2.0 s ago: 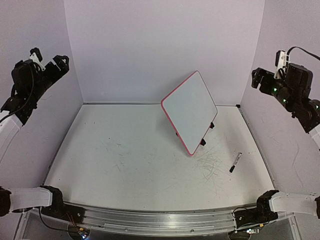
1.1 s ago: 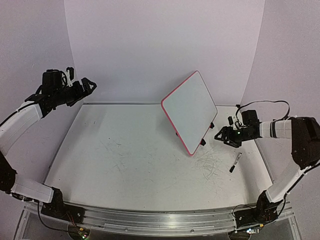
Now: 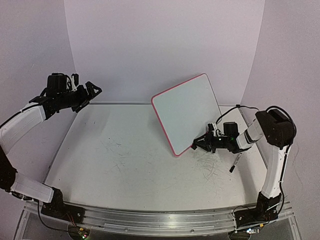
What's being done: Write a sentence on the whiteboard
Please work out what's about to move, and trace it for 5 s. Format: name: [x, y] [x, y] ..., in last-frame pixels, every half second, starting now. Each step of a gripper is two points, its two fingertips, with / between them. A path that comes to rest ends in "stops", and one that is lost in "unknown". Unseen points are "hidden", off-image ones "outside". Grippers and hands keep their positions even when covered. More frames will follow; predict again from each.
red-framed whiteboard: [187, 113] [178, 116] [178, 116] [178, 116] [178, 116] [178, 117] [166, 127] [166, 131] stops
robot's left gripper: [88, 101]/[101, 90] [92, 107]/[106, 97] [97, 111]/[111, 101] [98, 108]/[112, 99] [96, 109]/[110, 99] [96, 109]/[109, 99] [88, 104]/[103, 94] [87, 103]/[102, 93] [87, 101]/[102, 91] [87, 81]/[102, 72] [84, 87]/[99, 77]
robot's right gripper: [194, 141]/[195, 143] [177, 146]/[180, 150] [196, 136]/[206, 135] [203, 144]/[209, 141] [200, 139]/[203, 138] [199, 142]/[201, 141] [189, 155]/[191, 154] [188, 161]/[191, 161] [190, 159]/[198, 157] [220, 133]/[239, 140] [235, 146]/[251, 155]

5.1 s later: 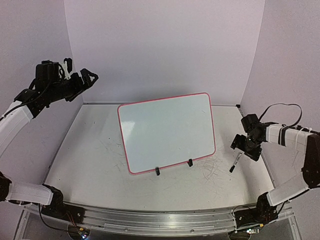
white marker pen: [237, 161] [237, 161] [237, 161] [234, 140] [215, 102] [208, 91] [207, 89] [201, 88] [194, 87] [191, 93] [191, 99]
black marker cap: [232, 169] [232, 169] [230, 169] [228, 151] [210, 119] [203, 109] [202, 108] [194, 106] [185, 104] [179, 110] [178, 115]
robot's left gripper: [83, 88]/[97, 77] [84, 91]/[98, 77] [86, 68]/[100, 58] [118, 78]/[131, 72] [189, 120]/[203, 126] [195, 114]/[206, 118] [197, 111]/[202, 113] [200, 110]/[201, 111] [186, 107]/[187, 109] [177, 114]/[179, 115] [178, 118]/[179, 120]
robot's right gripper: [235, 147]/[251, 156] [233, 157]/[242, 162] [237, 160]/[239, 161] [246, 122]/[247, 123] [217, 93]/[217, 94] [209, 85]/[209, 86] [208, 85]/[208, 86] [206, 86]/[206, 87] [211, 87]/[222, 85] [192, 104]/[200, 98] [186, 111]/[187, 107]

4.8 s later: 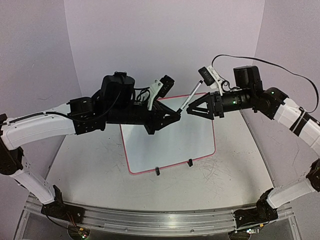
white marker pen: [190, 97] [192, 102] [192, 105] [192, 107] [211, 99] [234, 88] [242, 88] [240, 96] [239, 101] [240, 102] [243, 104]
black marker cap: [178, 113] [178, 118] [178, 121] [178, 124] [159, 119] [136, 112] hidden hidden [84, 159] stops
robot's left gripper: [178, 116]/[179, 118] [178, 121]/[180, 123] [179, 125]/[180, 126] [178, 127]/[179, 129] [177, 127]/[178, 129] [143, 125]/[144, 127] [86, 110]/[88, 109] [83, 151]/[85, 151] [84, 158]/[88, 158] [78, 147]/[91, 143] [79, 139]/[97, 134]
robot's right gripper: [187, 111]/[189, 107] [188, 108]/[187, 104] [183, 113]/[182, 109] [181, 117]/[181, 115] [182, 117]/[182, 116] [225, 85]/[226, 85] [237, 87]/[238, 87] [232, 95]/[233, 95] [231, 101]/[232, 101] [232, 101]/[233, 102] [237, 104]/[238, 105]

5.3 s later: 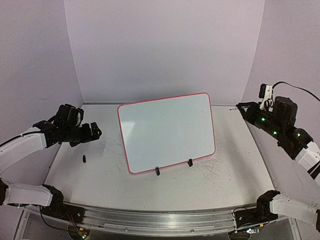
white marker pen: [246, 106] [237, 98] [241, 98] [217, 99] [191, 101] [161, 105] [148, 115] [141, 126] [140, 124] [138, 122] [137, 121]
robot's left gripper: [83, 138]/[101, 133] [90, 134]/[104, 127] [94, 129]/[105, 121] [105, 119]/[115, 113] [108, 120]/[118, 115] [109, 120]/[118, 115] [116, 123]/[121, 122] [121, 130]/[123, 129] [123, 129]/[124, 129] stops
robot's right gripper: [239, 105]/[240, 106] [231, 98]/[232, 98] [235, 98]/[236, 98] [221, 96]/[223, 96] [179, 103]/[181, 102] [152, 107]/[154, 106] [139, 118]/[141, 117] [131, 134]/[133, 133] [130, 125]/[132, 124] [129, 125]/[130, 124] [128, 123]/[129, 122]

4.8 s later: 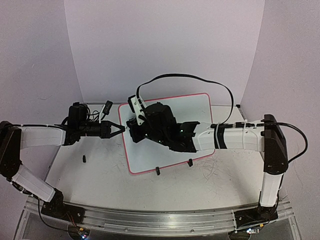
white marker pen: [138, 121] [137, 121] [138, 121] [140, 119] [141, 119] [141, 119] [140, 118] [140, 120] [140, 122] [141, 129] [146, 126]
robot's right gripper: [128, 123]/[129, 122] [127, 123]/[128, 122] [129, 122]/[131, 121] [133, 120]/[135, 120] [137, 123]/[139, 123] [131, 119]/[133, 118] [131, 121]/[133, 120] [131, 121]/[133, 120] [132, 124]/[133, 124] [132, 132]/[134, 132] [137, 129]/[139, 128]

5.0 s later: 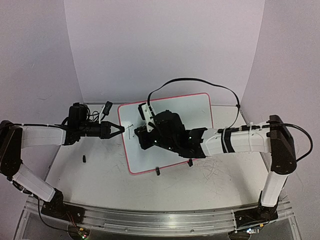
white marker pen: [145, 127] [149, 120] [147, 123] [146, 124] [145, 125] [147, 127] [148, 127] [148, 121] [147, 120] [151, 119] [154, 118]
robot's right gripper: [136, 130]/[138, 130] [140, 124]/[141, 123] [138, 126]/[140, 125] [136, 126]/[138, 125] [137, 128]/[138, 128] [139, 132]/[140, 131] [140, 130]/[141, 129] [140, 124]/[142, 123] [138, 123]/[139, 123] [145, 126]/[146, 125] [147, 121]/[148, 121]

